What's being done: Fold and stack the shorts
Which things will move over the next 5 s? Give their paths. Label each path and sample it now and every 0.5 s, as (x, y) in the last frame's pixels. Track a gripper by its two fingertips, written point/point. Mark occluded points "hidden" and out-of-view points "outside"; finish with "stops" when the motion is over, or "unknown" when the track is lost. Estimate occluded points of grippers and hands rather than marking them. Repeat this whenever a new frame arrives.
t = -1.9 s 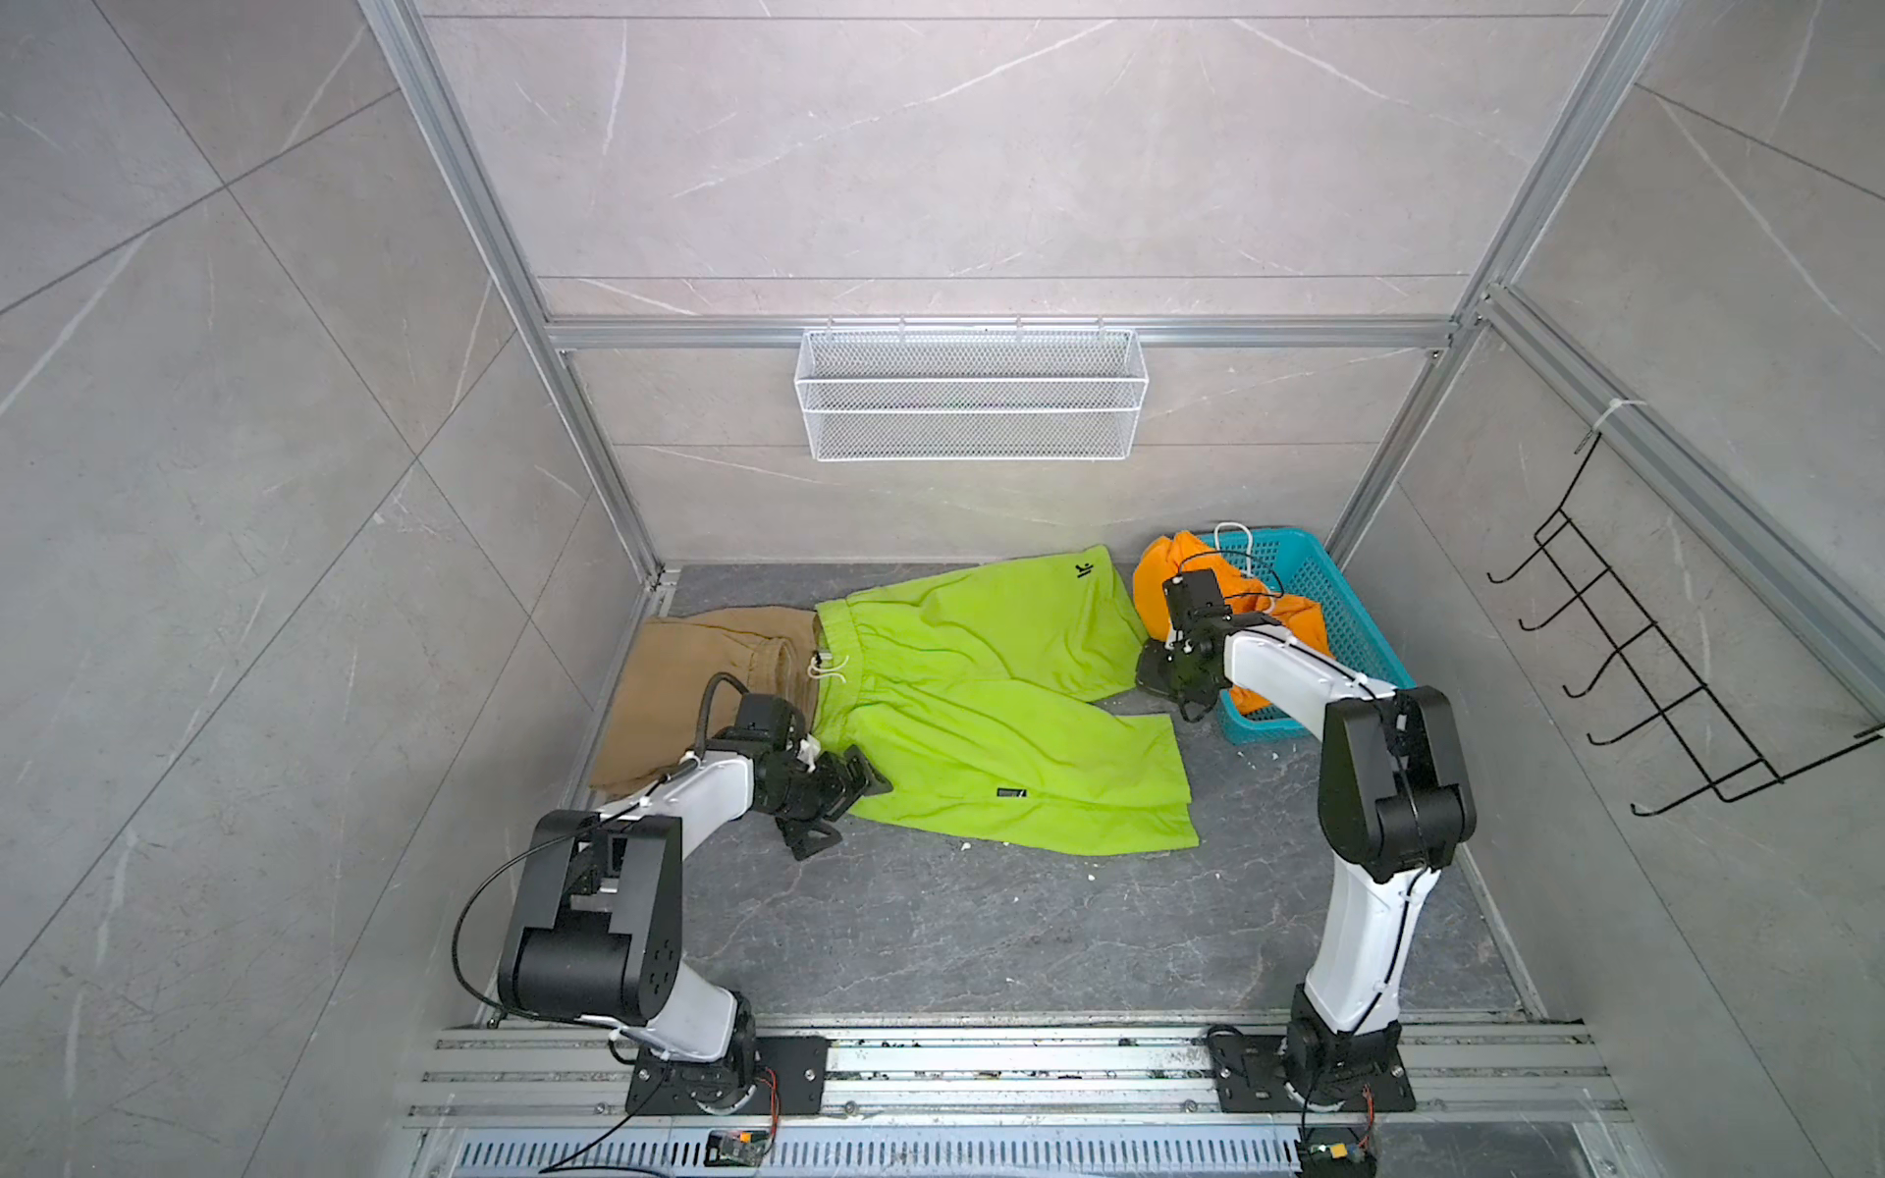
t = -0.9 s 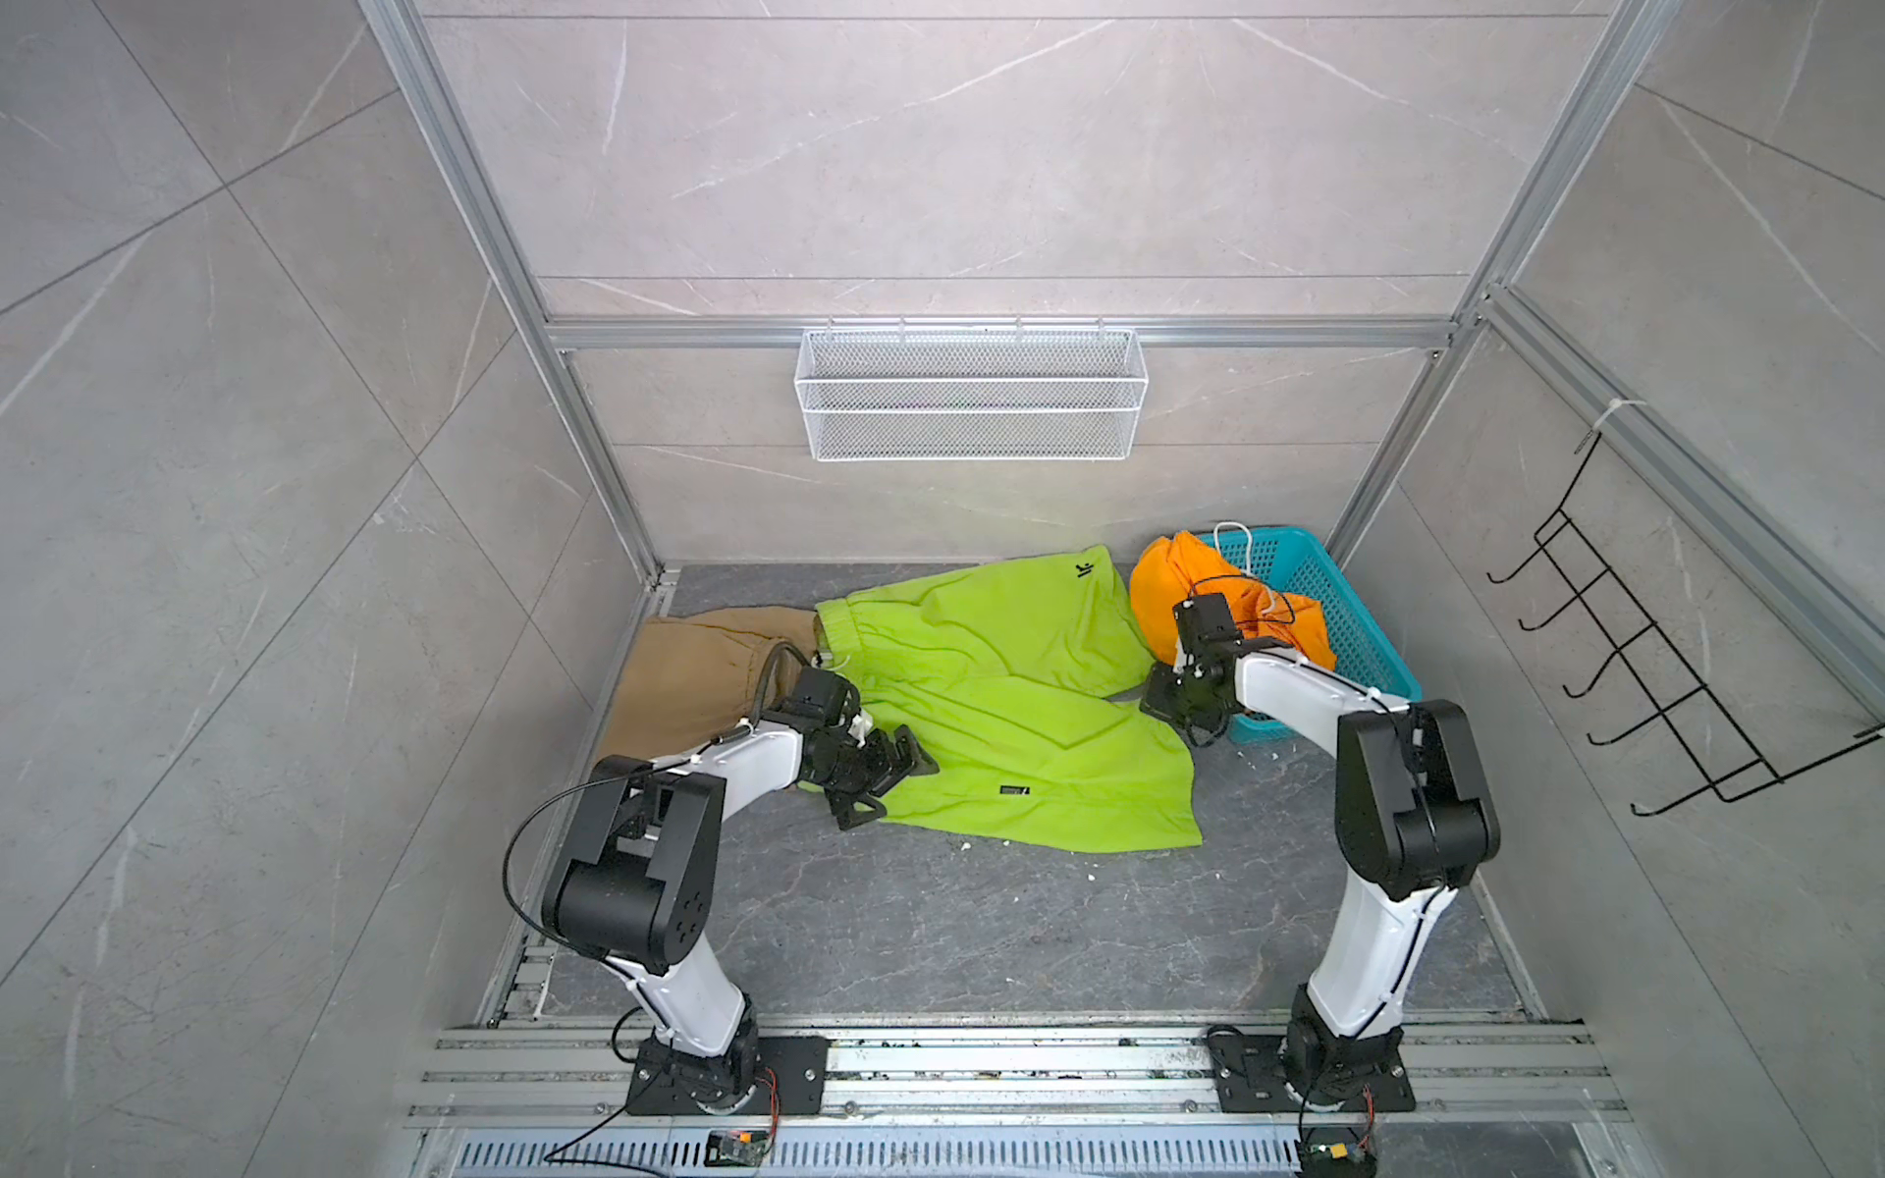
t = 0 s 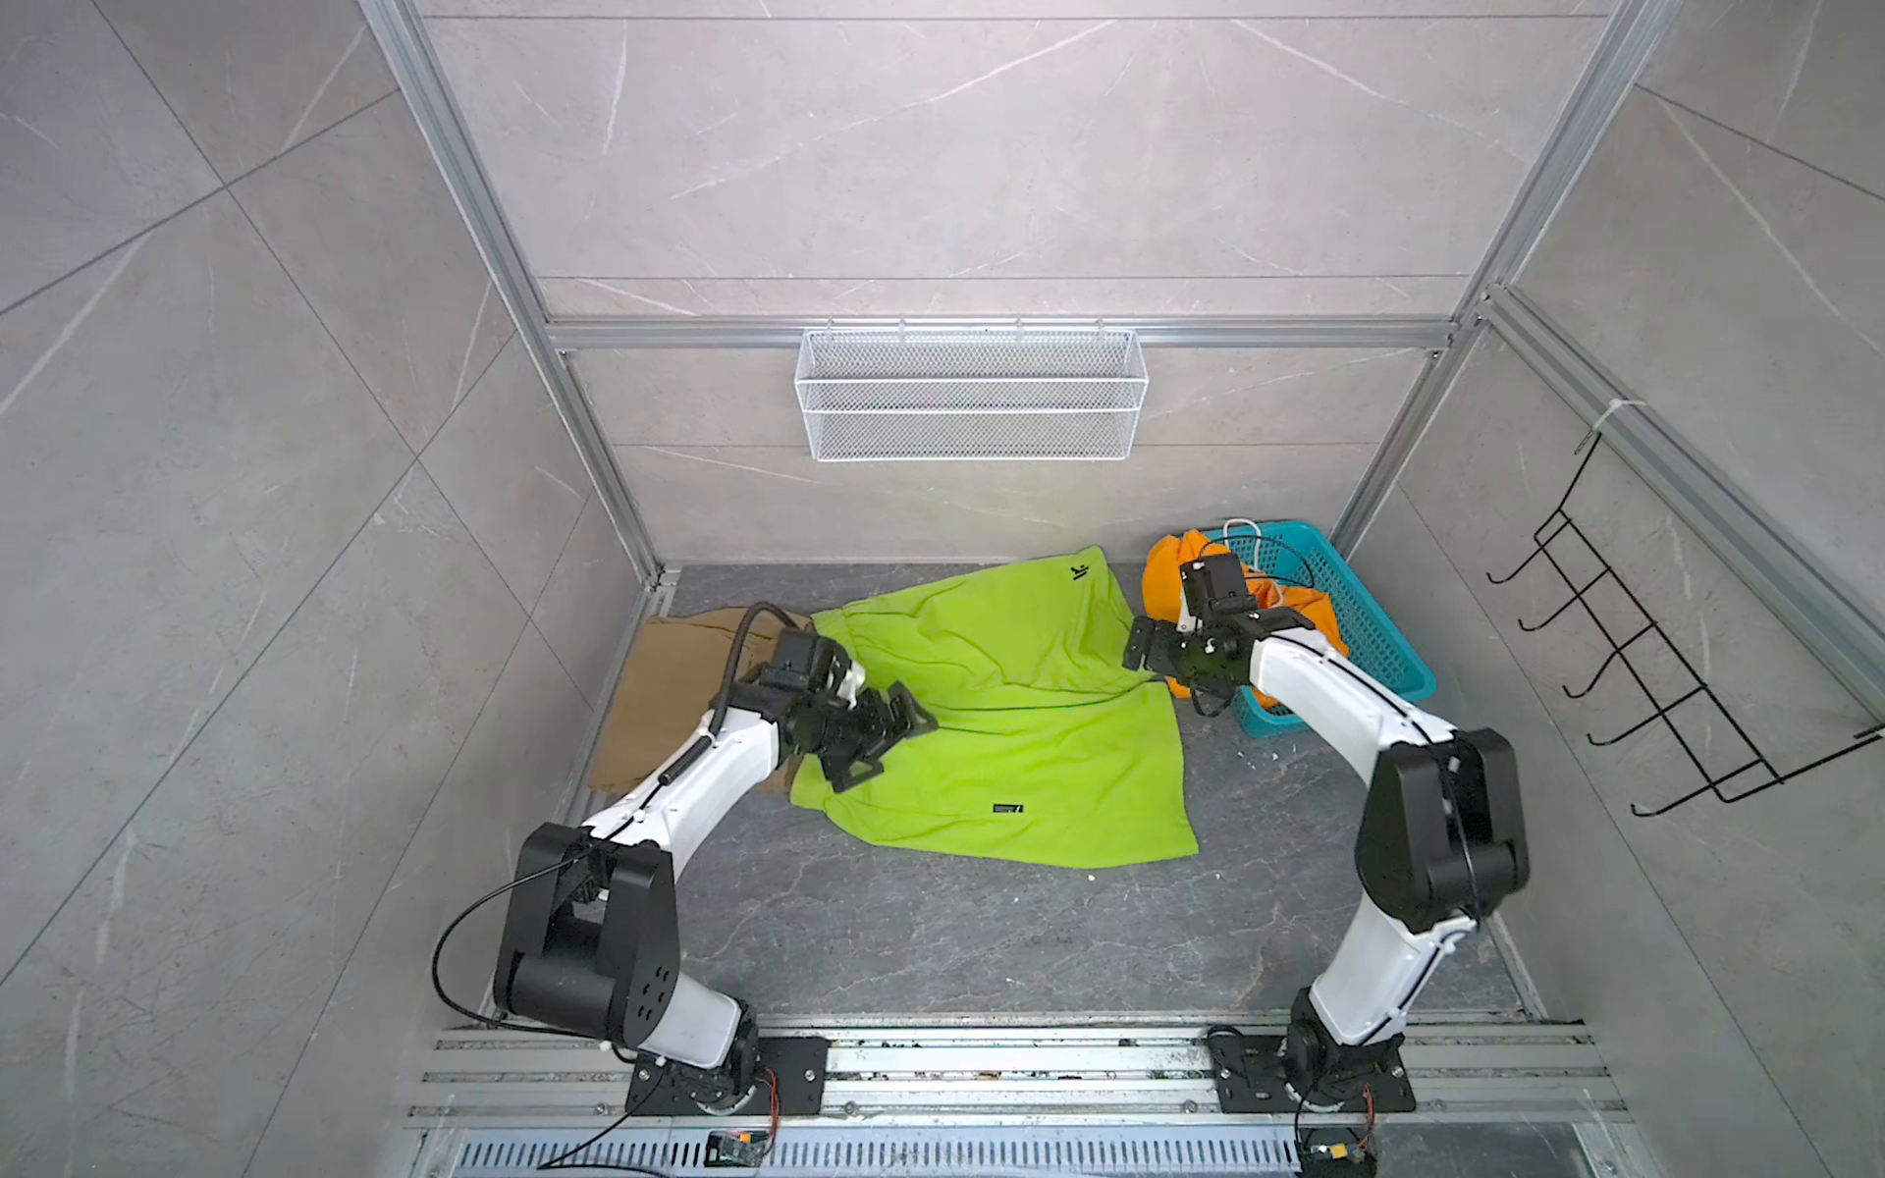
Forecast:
lime green shorts: (1001, 713) (1001, 716) (1004, 740) (1007, 764) (1003, 764) (1015, 801) (1024, 830) stops
robot's left gripper: (883, 763)/(932, 725) (888, 813)/(937, 772) (885, 855)/(930, 814) (904, 703)/(950, 662) (868, 704)/(905, 660) (867, 762)/(908, 719) (849, 676)/(895, 636) (849, 691)/(897, 653) (851, 704)/(898, 665) (852, 711)/(899, 672) (792, 713)/(844, 675)
robot's right gripper: (1125, 654)/(1189, 675) (1077, 755)/(1140, 772) (1087, 779)/(1148, 799) (1055, 656)/(1118, 675) (1065, 680)/(1122, 701) (1107, 721)/(1167, 746) (1087, 592)/(1142, 606) (1085, 625)/(1133, 631) (1090, 630)/(1137, 635) (1101, 622)/(1116, 627) (1106, 595)/(1108, 596)

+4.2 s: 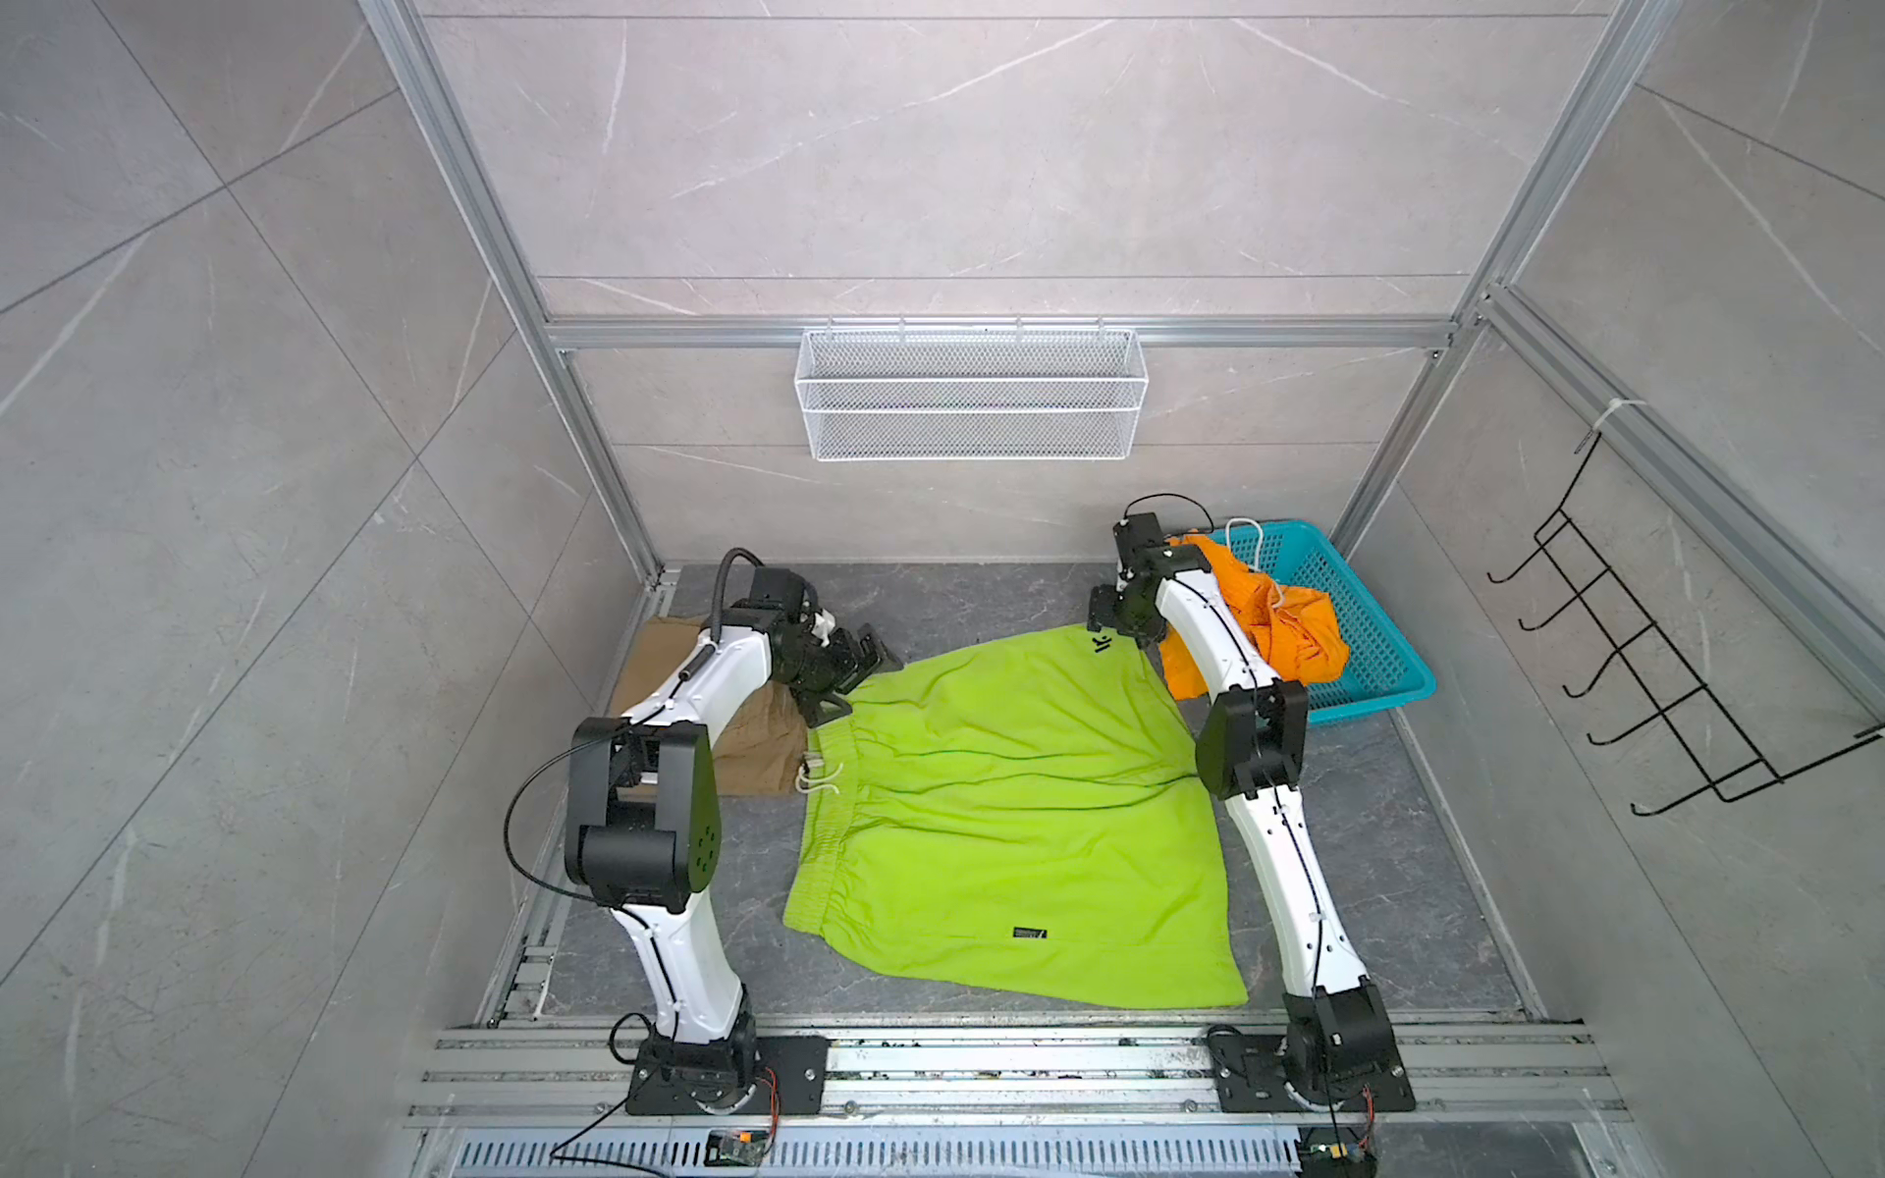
lime green shorts: (1022, 830) (1022, 824) (1023, 819) (1025, 820) (1029, 822) (1035, 824) (1040, 825) (1043, 825) (998, 760) stops
robot's left gripper: (851, 705)/(898, 666) (847, 713)/(894, 674) (782, 702)/(835, 670) (813, 697)/(856, 671) (837, 687)/(864, 672) (851, 685)/(874, 674) (864, 679)/(873, 675) (873, 666)/(873, 666) (829, 611)/(829, 611) (815, 586)/(816, 586) (800, 675)/(800, 675)
robot's right gripper: (1093, 626)/(1135, 633) (1102, 624)/(1104, 625) (1116, 557)/(1118, 558) (1113, 575)/(1115, 576) (1110, 576)/(1112, 577) (1106, 578)/(1108, 579) (1104, 580)/(1106, 581) (1103, 583)/(1105, 584) (1116, 568)/(1118, 569) (1151, 613)/(1153, 615) (1141, 812)/(1143, 813)

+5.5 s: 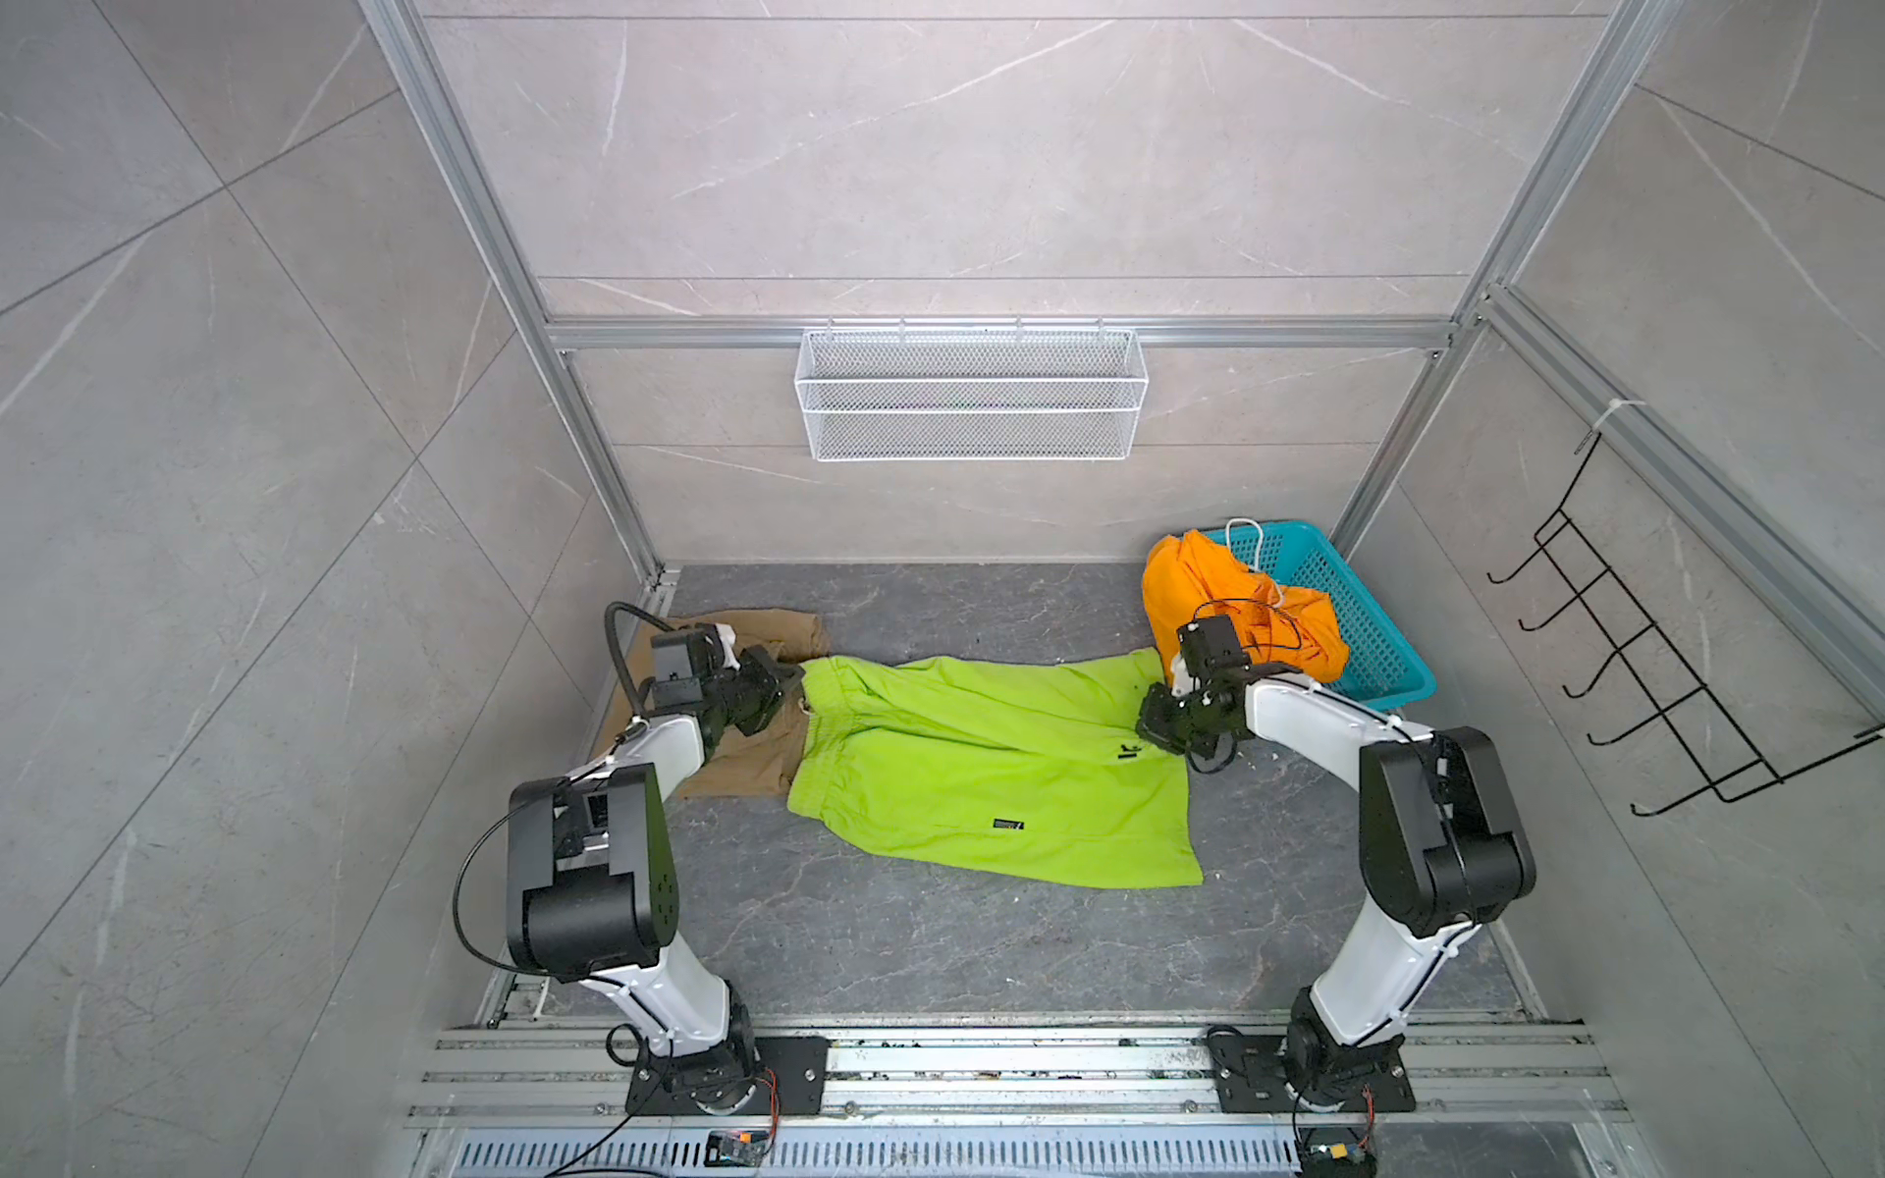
robot's left gripper: (798, 669)/(798, 669) (781, 705)/(783, 702) (768, 746)/(797, 692) (816, 812)/(839, 752) (809, 827)/(832, 771) (813, 819)/(830, 778) (827, 794)/(839, 763) (824, 787)/(838, 756) (807, 794)/(828, 757) (801, 816)/(826, 779) (814, 797)/(826, 778)
robot's right gripper: (1142, 733)/(1144, 735) (1165, 797)/(1167, 799) (1159, 805)/(1162, 806) (1150, 760)/(1154, 762) (1152, 762)/(1156, 764) (1150, 758)/(1154, 760) (1160, 725)/(1163, 726) (1178, 798)/(1181, 800) (1162, 793)/(1202, 816) (1157, 806)/(1211, 835) (1154, 802)/(1185, 821)

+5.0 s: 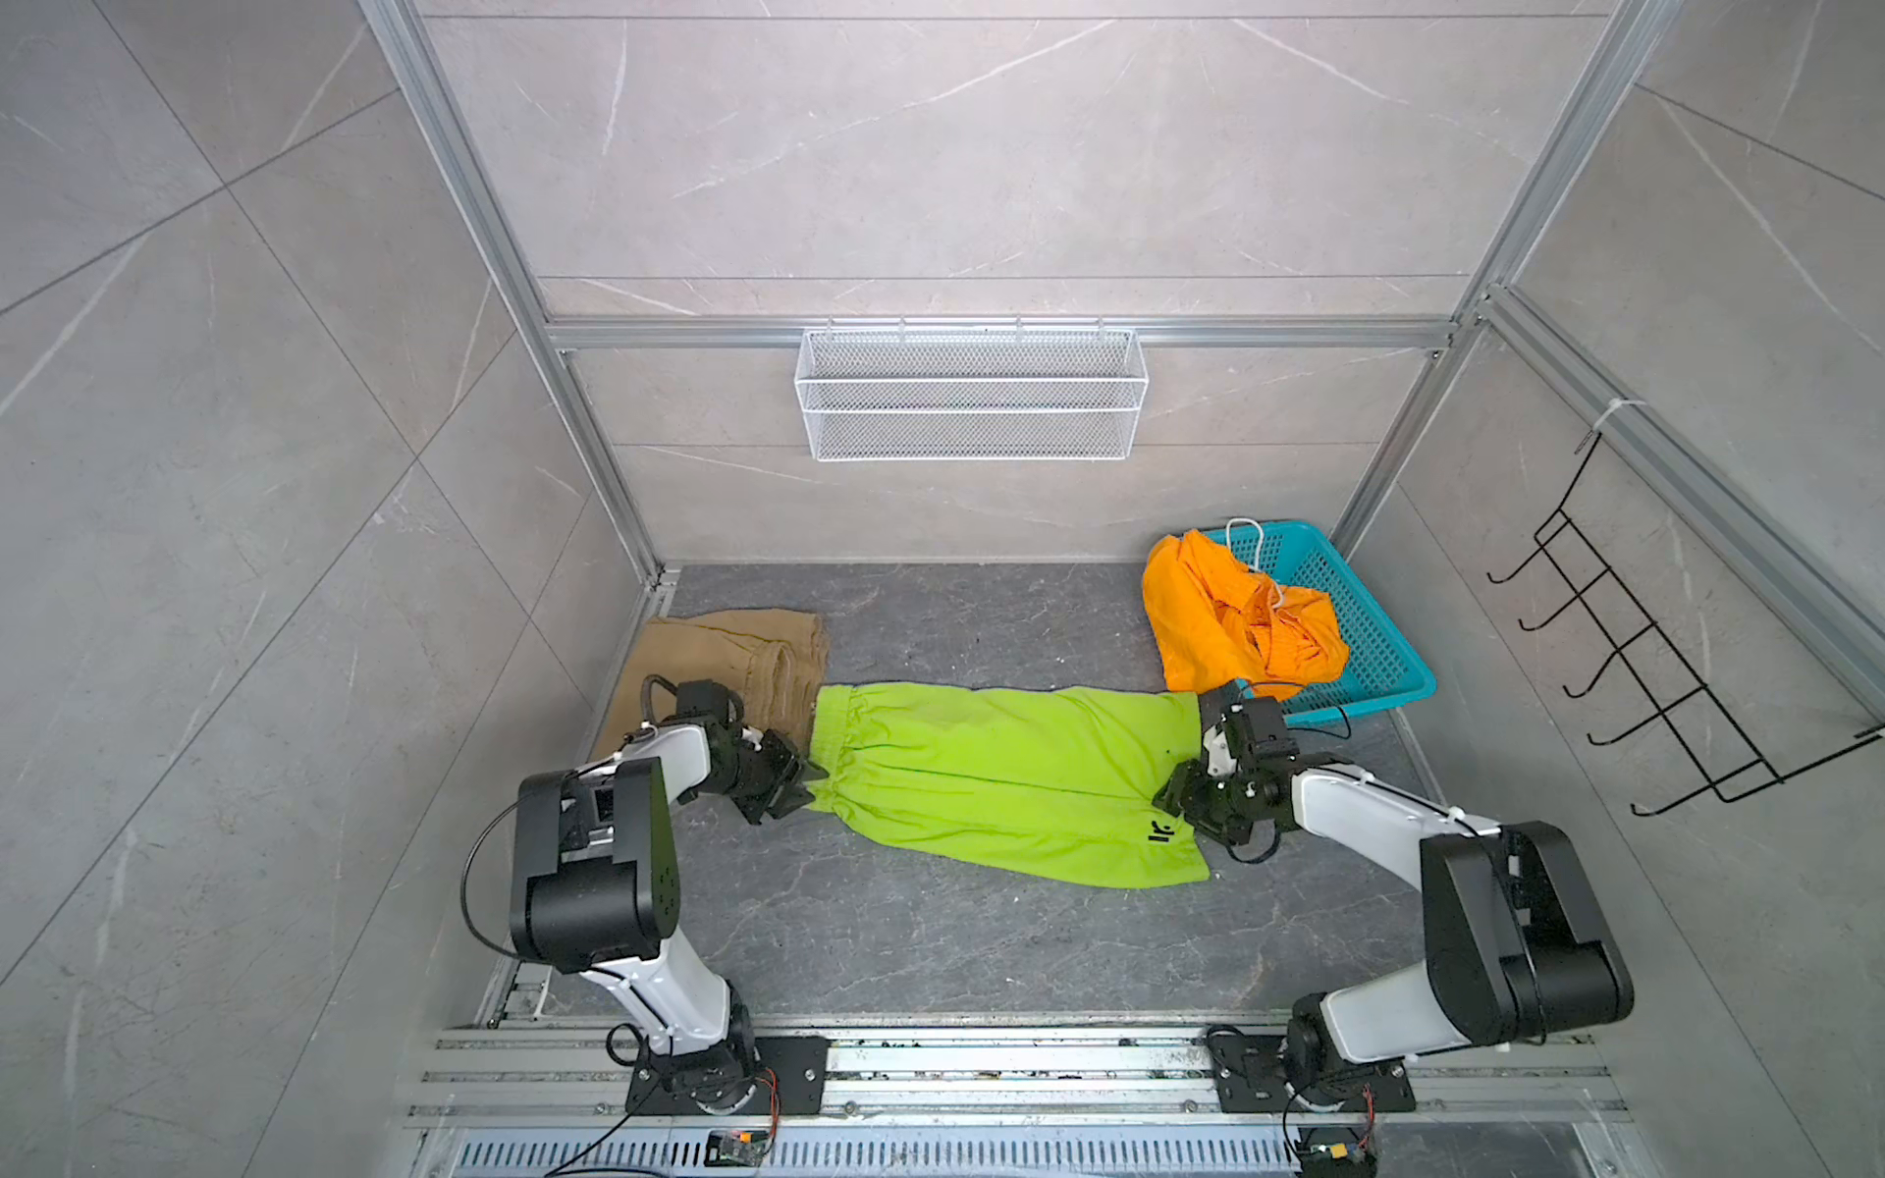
robot's left gripper: (814, 797)/(826, 778) (830, 765)/(834, 760) (841, 749)/(842, 748) (834, 710)/(834, 709) (825, 774)/(825, 773) (799, 709)/(849, 667) (872, 779)/(918, 738) (858, 798)/(904, 758) (763, 748)/(825, 716) (779, 818)/(832, 785) (818, 825)/(848, 809)
robot's right gripper: (1154, 802)/(1185, 821) (1160, 768)/(1193, 785) (1171, 786)/(1187, 794) (1196, 771)/(1198, 772) (1176, 842)/(1187, 849) (1140, 704)/(1197, 737) (1069, 692)/(1115, 725) (1125, 667)/(1175, 697) (1080, 690)/(1134, 711) (1083, 755)/(1139, 776) (1097, 759)/(1153, 784)

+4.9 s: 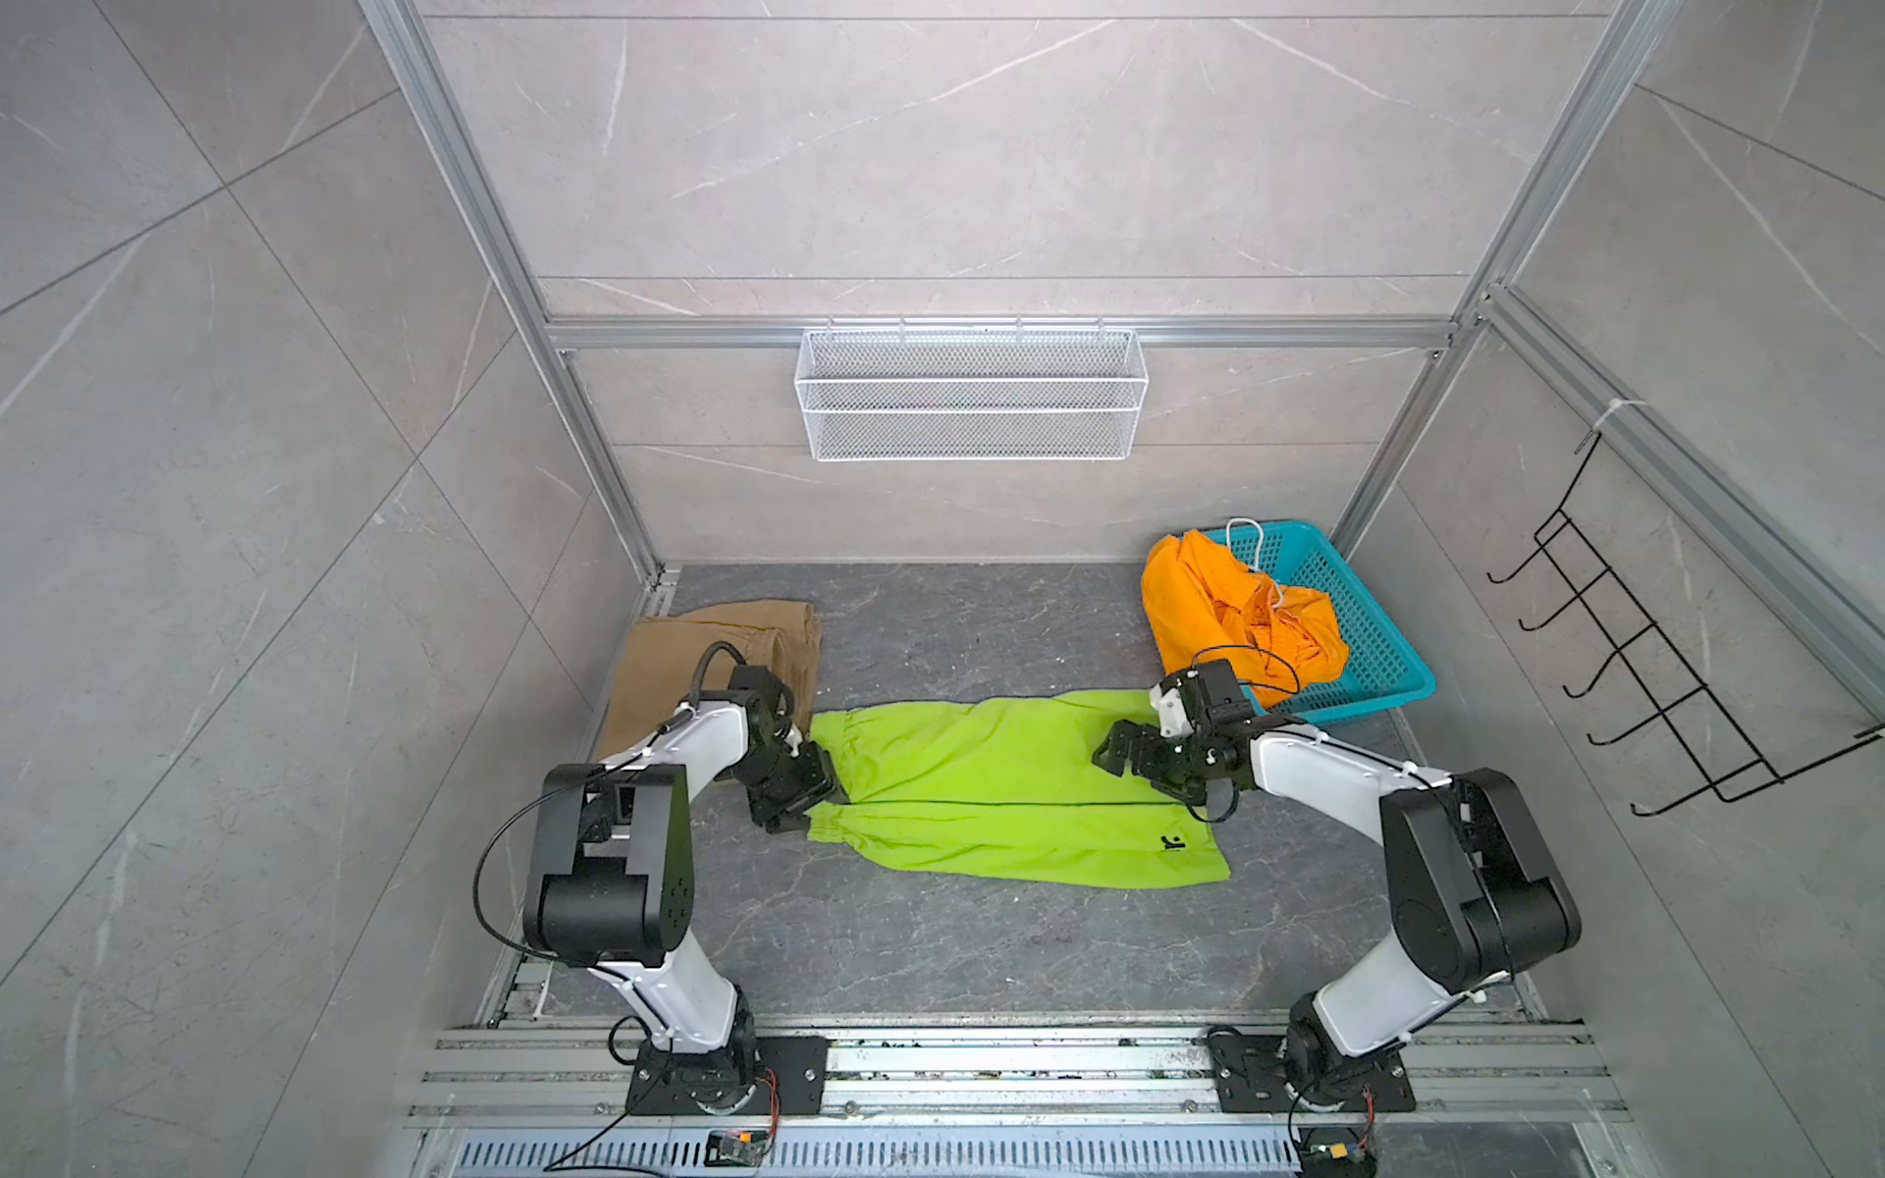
lime green shorts: (1022, 786) (1026, 786) (1029, 773) (1031, 750) (1034, 727) (1002, 715) (980, 710) (961, 705) stops
robot's left gripper: (811, 824)/(845, 804) (825, 831)/(862, 816) (811, 827)/(863, 811) (855, 809)/(860, 808) (858, 727)/(864, 726) (829, 673)/(836, 672) (821, 684)/(827, 684) (793, 642)/(799, 643) (846, 637)/(852, 638) stops
robot's right gripper: (1094, 760)/(1151, 783) (1099, 754)/(1154, 780) (1099, 751)/(1153, 777) (1101, 747)/(1154, 774) (1092, 695)/(1143, 722) (1030, 664)/(1081, 696) (920, 709)/(970, 742) (972, 682)/(1023, 715) (997, 668)/(1043, 707) (885, 598)/(917, 644) (872, 605)/(904, 650)

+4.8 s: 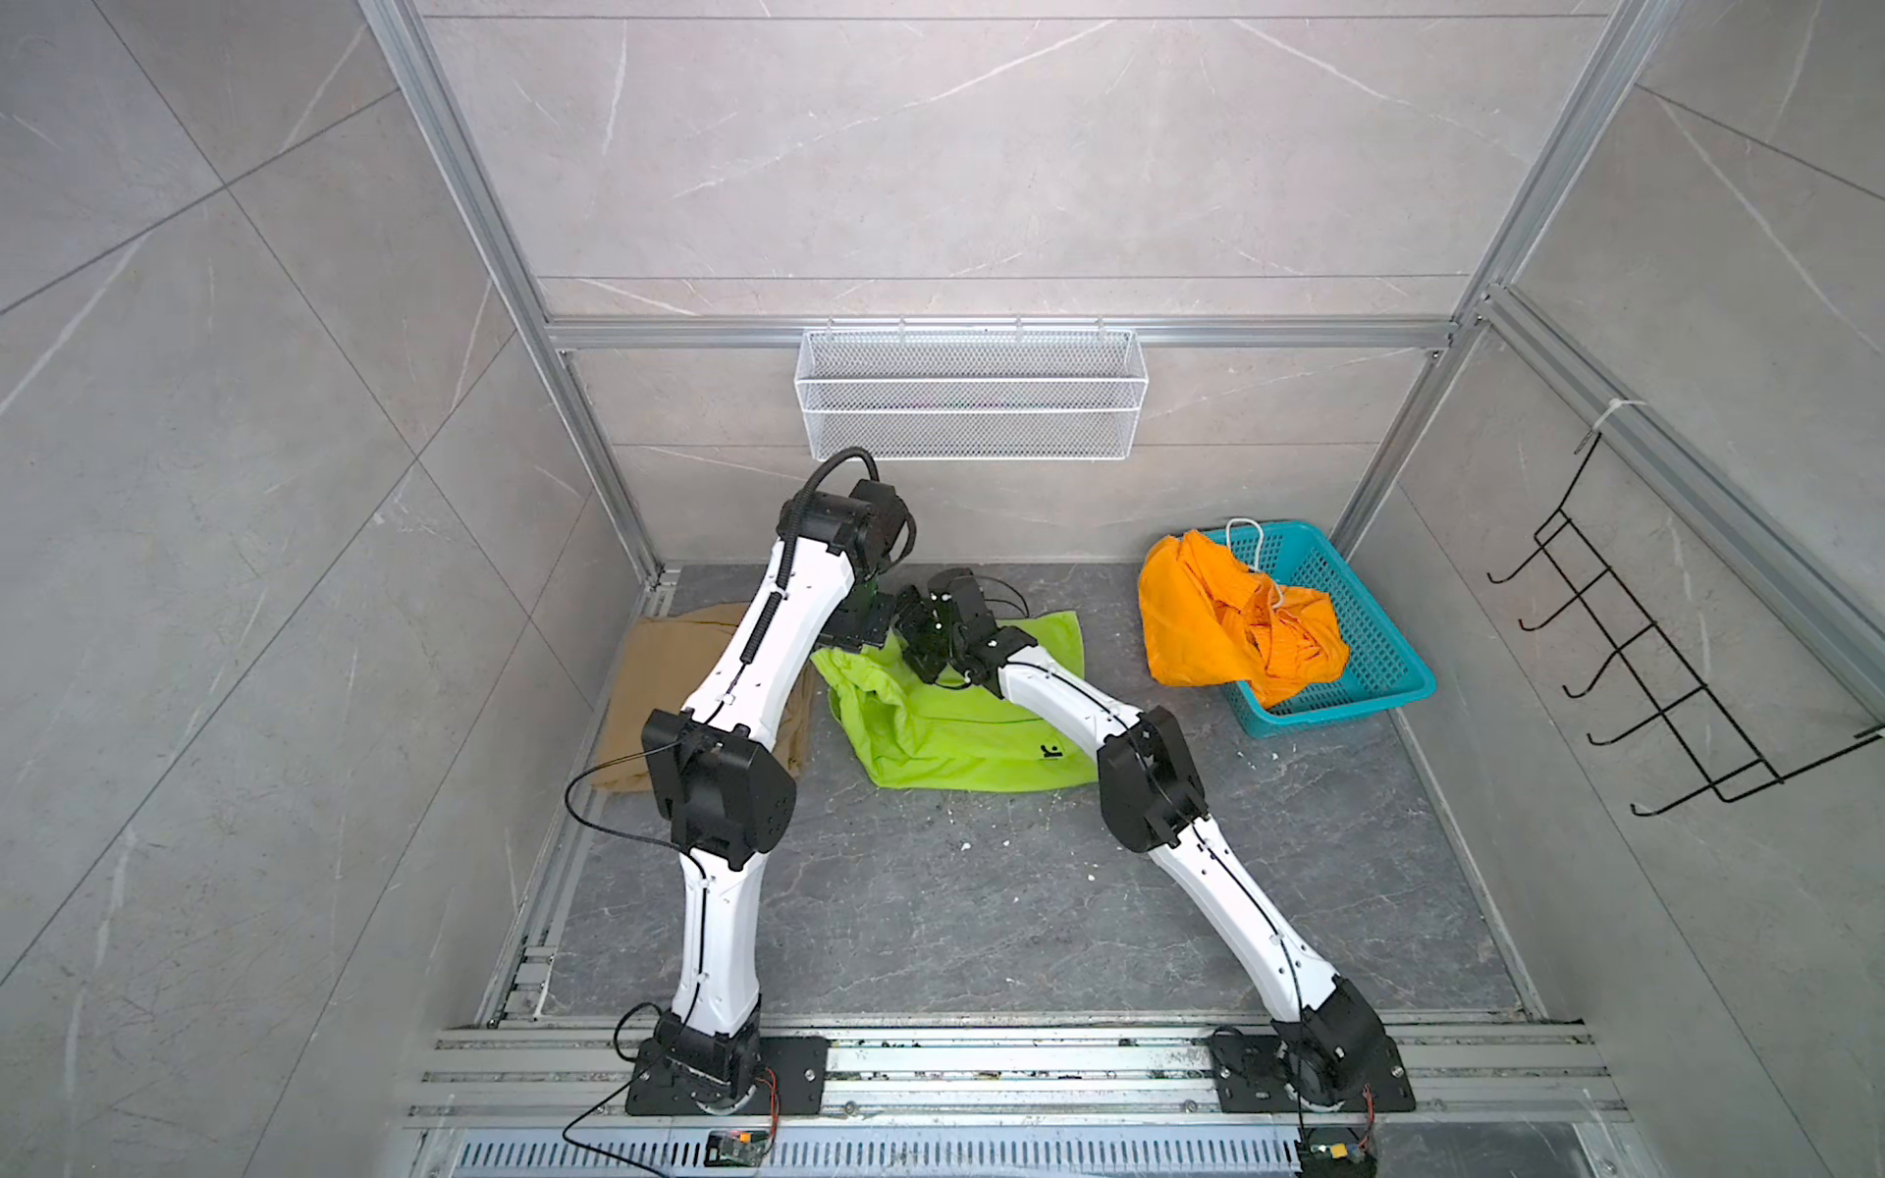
lime green shorts: (963, 707) (969, 701) (980, 702) (992, 707) stops
robot's left gripper: (840, 638)/(847, 639) (836, 614)/(843, 616) (894, 622)/(901, 624) (1008, 649)/(1017, 651) (998, 635)/(1059, 633) (919, 654)/(975, 626) (932, 752)/(976, 713) (909, 682)/(959, 650) (897, 709)/(945, 677) (910, 711)/(950, 691) (936, 712)/(937, 712)
robot's right gripper: (871, 606)/(901, 651) (941, 605)/(983, 647) (1020, 700)/(1073, 729) (1009, 690)/(1057, 722) (1040, 700)/(1090, 733) (1060, 650)/(1112, 683) (999, 703)/(1046, 736) (1013, 684)/(1062, 712) (1016, 734)/(1063, 764) (1055, 700)/(1101, 731) (1066, 717)/(1113, 750)

